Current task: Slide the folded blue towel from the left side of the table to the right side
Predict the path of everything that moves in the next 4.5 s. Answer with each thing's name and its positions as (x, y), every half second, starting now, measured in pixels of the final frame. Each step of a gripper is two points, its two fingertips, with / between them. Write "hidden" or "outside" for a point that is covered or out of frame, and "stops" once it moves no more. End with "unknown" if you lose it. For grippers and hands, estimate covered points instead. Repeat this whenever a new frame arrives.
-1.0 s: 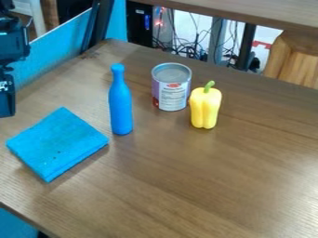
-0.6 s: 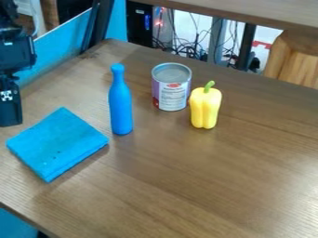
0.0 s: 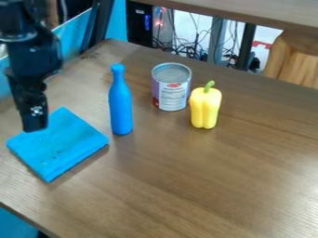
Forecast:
folded blue towel: (57, 143) (59, 144) (69, 147) (90, 154) (149, 178) (193, 179) (233, 185) (274, 191) (284, 197) (287, 202)
blue plastic bottle: (120, 102) (120, 102) (120, 102) (120, 102) hidden (140, 100) stops
black robot gripper: (35, 130)/(26, 108) (50, 141)/(39, 119) (64, 153)/(54, 131) (87, 167)/(78, 143) (146, 191)/(137, 160) (195, 193)/(183, 163) (236, 199)/(223, 168) (277, 206)/(263, 173) (252, 183)/(233, 149) (219, 159)/(195, 124)

